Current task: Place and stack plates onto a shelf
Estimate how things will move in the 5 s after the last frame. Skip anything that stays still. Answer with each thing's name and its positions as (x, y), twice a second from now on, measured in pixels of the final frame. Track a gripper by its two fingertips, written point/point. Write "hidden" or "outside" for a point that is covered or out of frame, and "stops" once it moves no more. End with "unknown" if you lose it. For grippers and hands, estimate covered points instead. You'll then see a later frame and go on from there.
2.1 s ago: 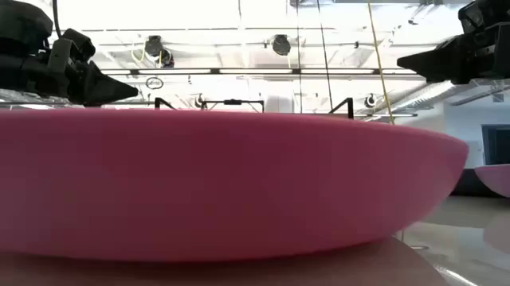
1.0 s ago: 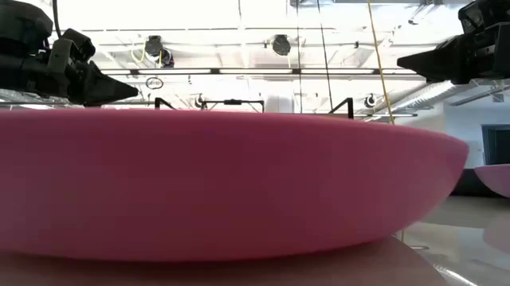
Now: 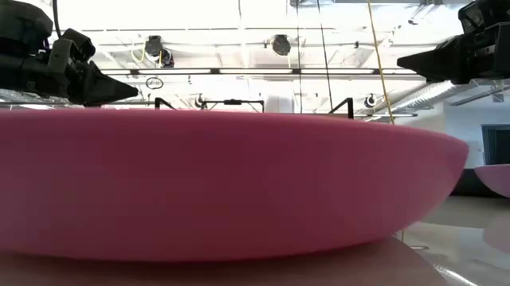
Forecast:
robot's right gripper: (401, 67)/(401, 67) (401, 67)/(401, 67) (401, 67)/(401, 67) (401, 67)/(401, 67) (401, 67)/(401, 67) (400, 61)/(400, 61) (400, 41)/(400, 41) (397, 39)/(397, 39) (376, 56)/(376, 56) (358, 64)/(355, 64) (342, 130)/(321, 123)

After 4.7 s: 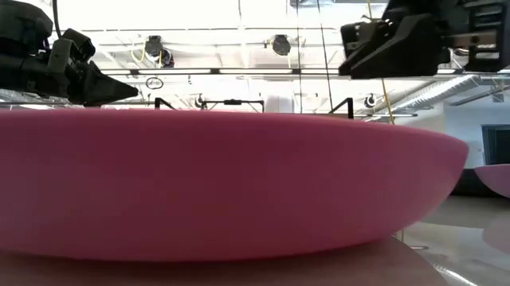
orange plate: hidden hidden hidden hidden (260, 91) (271, 96) (281, 100) (290, 104) stops
robot's right gripper: (355, 75)/(342, 75) (334, 152)/(316, 141) (325, 189)/(311, 176) (314, 180)/(313, 179) (296, 71)/(296, 71) (303, 15)/(303, 15) (295, 80)/(295, 80) (290, 107)/(290, 107) (289, 103)/(289, 100) (295, 29)/(295, 29) outside

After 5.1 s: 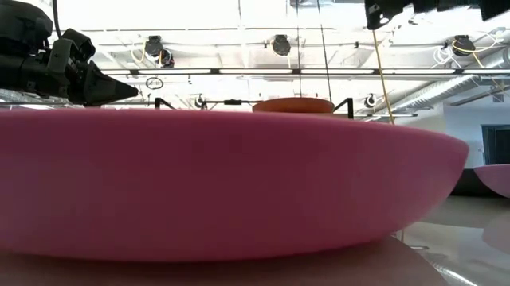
robot's left gripper: (138, 93)/(138, 93) (139, 59)/(139, 59) outside (107, 101)/(107, 101) (90, 143)/(92, 147) (105, 147)/(110, 151) (109, 162)/(114, 168) (102, 171)/(106, 178) (86, 169)/(87, 169) (107, 111)/(107, 111) (200, 9)/(200, 9)

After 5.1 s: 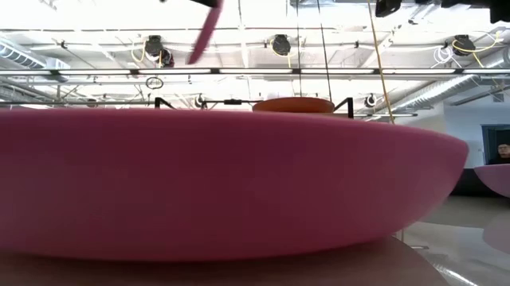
pink plate: (206, 28) (284, 45) (287, 82) (290, 98) stops
robot's left gripper: (218, 7)/(219, 7) (286, 39)/(287, 39) (284, 70)/(284, 70) (281, 69)/(283, 70) (265, 19)/(272, 16) outside (223, 56)/(231, 49) (217, 75)/(226, 67) (213, 47)/(220, 39) (188, 21)/(195, 14) (188, 31)/(195, 24)
robot's right gripper: outside outside outside outside outside (386, 15)/(380, 21) (373, 29)/(368, 34) (368, 62)/(367, 63) (376, 95)/(374, 94) (395, 137)/(395, 135) (394, 148)/(395, 145)

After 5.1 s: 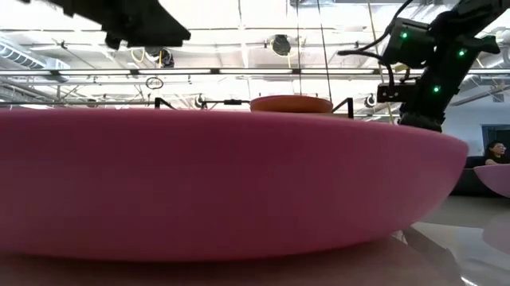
blue-grey plate: hidden hidden hidden hidden hidden hidden (339, 66) (292, 87) (292, 91) (291, 98) (291, 98)
robot's left gripper: (183, 41)/(190, 34) (158, 32)/(159, 22) (158, 31)/(158, 21) (158, 31)/(158, 21) (158, 31)/(158, 21) (158, 32)/(158, 20) (160, 36)/(162, 25) (161, 36)/(162, 25) (161, 37)/(162, 27) (171, 48)/(173, 39) (188, 75)/(191, 70)
robot's right gripper: (396, 149)/(396, 146) (397, 155)/(399, 152) (396, 165)/(398, 160) (404, 174)/(408, 169) (397, 169)/(397, 169) (374, 116)/(374, 116) (329, 52)/(329, 52) (288, 86)/(288, 86) (289, 75)/(292, 70) (311, 20)/(313, 20) (337, 44)/(334, 43)

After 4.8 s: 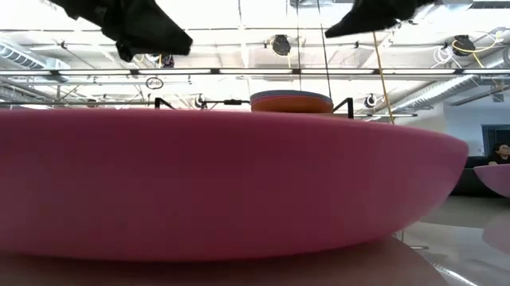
beige plate: hidden hidden hidden hidden hidden hidden hidden hidden (160, 48) (218, 67) (276, 86)
robot's left gripper: (189, 51)/(191, 44) (168, 102)/(172, 98) (124, 141)/(129, 143) (134, 152)/(141, 155) (134, 161)/(141, 164) (119, 175)/(126, 179) (120, 175)/(121, 175) (127, 118)/(127, 118) (187, 41)/(187, 41) (264, 39)/(265, 39) (288, 80)/(288, 81)
robot's right gripper: (329, 33)/(328, 33) (339, 44)/(336, 43) (339, 43)/(335, 43) (339, 43)/(335, 43) (339, 43)/(335, 43) (339, 43)/(335, 43) (336, 37)/(334, 38) (335, 34)/(333, 34) (341, 10)/(341, 11) (375, 0)/(381, 2) (377, 7)/(382, 8)

